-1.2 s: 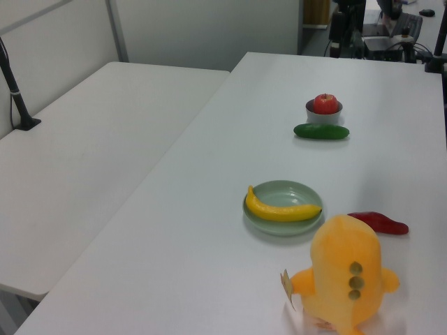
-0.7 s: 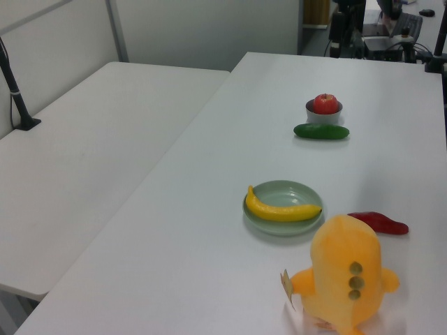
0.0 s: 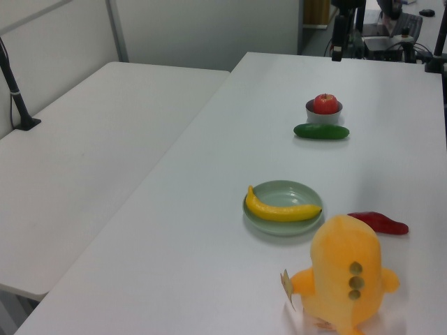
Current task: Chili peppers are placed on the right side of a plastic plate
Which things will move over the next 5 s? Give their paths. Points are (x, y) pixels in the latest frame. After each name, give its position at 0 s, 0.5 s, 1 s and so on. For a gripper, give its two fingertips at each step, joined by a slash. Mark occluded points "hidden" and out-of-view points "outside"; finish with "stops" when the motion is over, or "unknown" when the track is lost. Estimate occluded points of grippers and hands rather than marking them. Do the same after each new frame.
red chili pepper: (373, 223) (373, 223) (373, 223) (373, 223) (373, 222) (371, 219) (357, 197) (324, 148) (300, 135) (293, 155) (291, 168)
gripper: (344, 53)/(338, 65) (343, 68)/(347, 81) (358, 128)/(370, 144) (371, 184)/(386, 205) (367, 211)/(379, 236) (370, 221)/(374, 235) (365, 213)/(368, 223) (324, 144)/(323, 152) (303, 141)/(300, 148) (294, 159)/(292, 166) (295, 166)/(291, 176)

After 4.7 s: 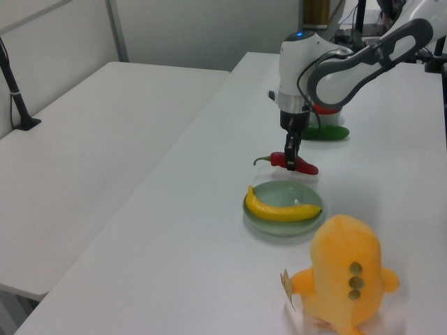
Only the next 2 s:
gripper: (294, 166)/(292, 173) (295, 160)/(290, 176) (297, 112)/(288, 128) (334, 58)/(321, 72) (348, 47)/(336, 59)

